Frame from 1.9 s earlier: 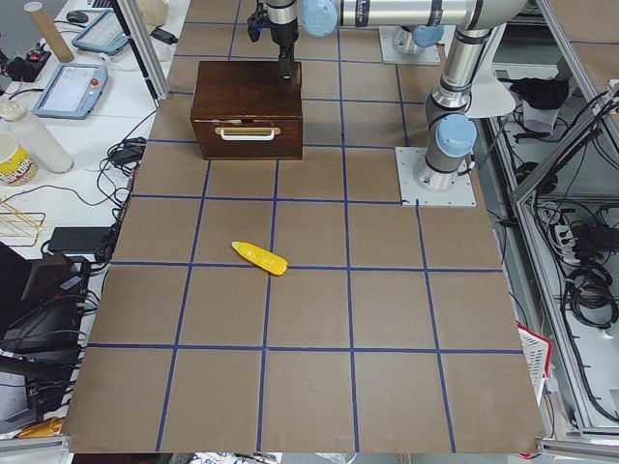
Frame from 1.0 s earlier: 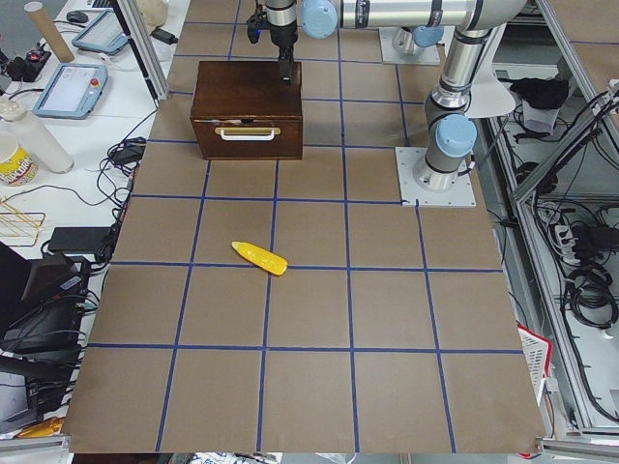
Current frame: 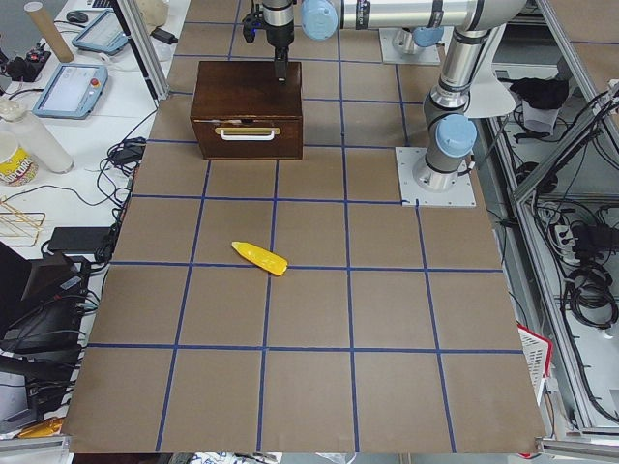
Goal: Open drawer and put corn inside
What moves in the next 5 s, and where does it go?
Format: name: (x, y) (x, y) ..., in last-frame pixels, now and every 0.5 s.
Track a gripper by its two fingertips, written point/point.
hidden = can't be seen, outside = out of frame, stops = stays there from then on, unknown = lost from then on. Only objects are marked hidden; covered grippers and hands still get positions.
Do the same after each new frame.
robot's left gripper: (283, 86)/(285, 66) (277, 93)/(277, 73) (268, 117)/(269, 95) (252, 146)/(257, 122) (241, 159)/(246, 133) (240, 159)/(244, 133) (244, 160)/(248, 134) (245, 159)/(249, 134) (247, 162)/(251, 136) stops

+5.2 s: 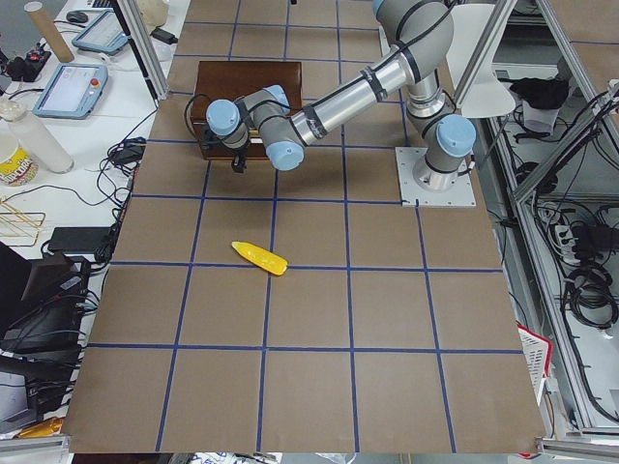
wooden drawer with white handle: (248, 126) (247, 130) (246, 134) (245, 138) (245, 142) (245, 146) stops
robot's left gripper: (244, 166)/(248, 141) (242, 173)/(246, 148) (241, 178)/(246, 152) (240, 184)/(245, 158) (238, 187)/(244, 161) (238, 193)/(246, 167) (235, 196)/(244, 170) (231, 198)/(241, 172) (233, 201)/(242, 174) (237, 221)/(250, 195) (243, 245)/(262, 222)

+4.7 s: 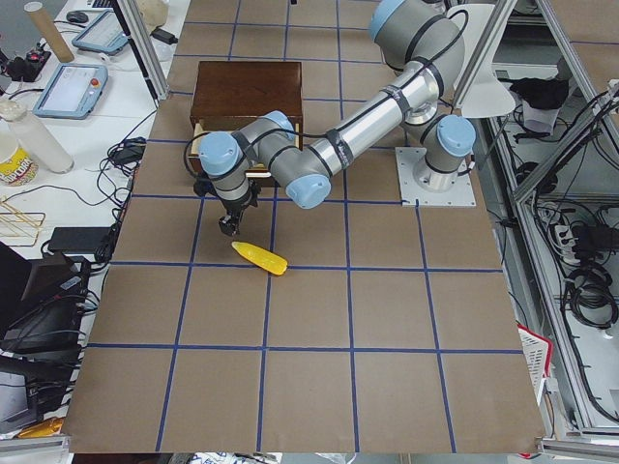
yellow corn cob: (260, 258) (260, 258) (260, 258) (260, 258) (259, 258) (256, 256) (247, 240) (235, 219) (227, 195) (227, 159) (229, 126)
robot's left gripper: (238, 232)/(254, 207) (246, 251)/(265, 229) (254, 257)/(273, 236) (257, 269)/(276, 249) (262, 274)/(280, 254) (265, 269)/(273, 260) (254, 259)/(259, 253) (242, 239)/(248, 232) (238, 202)/(242, 196) (239, 158)/(242, 151) (244, 132)/(246, 126)

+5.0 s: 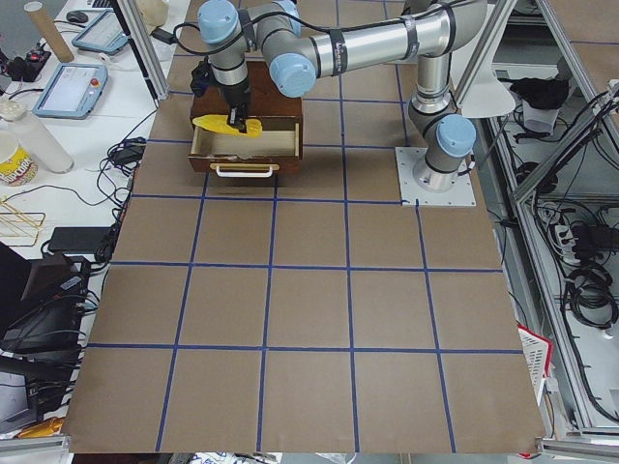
yellow corn cob: (228, 126) (233, 132) (237, 138) (238, 141) (239, 142) (240, 145) stops
robot's left gripper: (244, 133)/(246, 126) (254, 135)/(255, 129) (255, 144)/(255, 138) (253, 146)/(254, 139) (251, 151)/(253, 132) (244, 142)/(247, 118) (250, 124)/(251, 100) (261, 100)/(260, 78) (269, 91)/(268, 69) (278, 88)/(279, 69) (281, 87)/(282, 68)

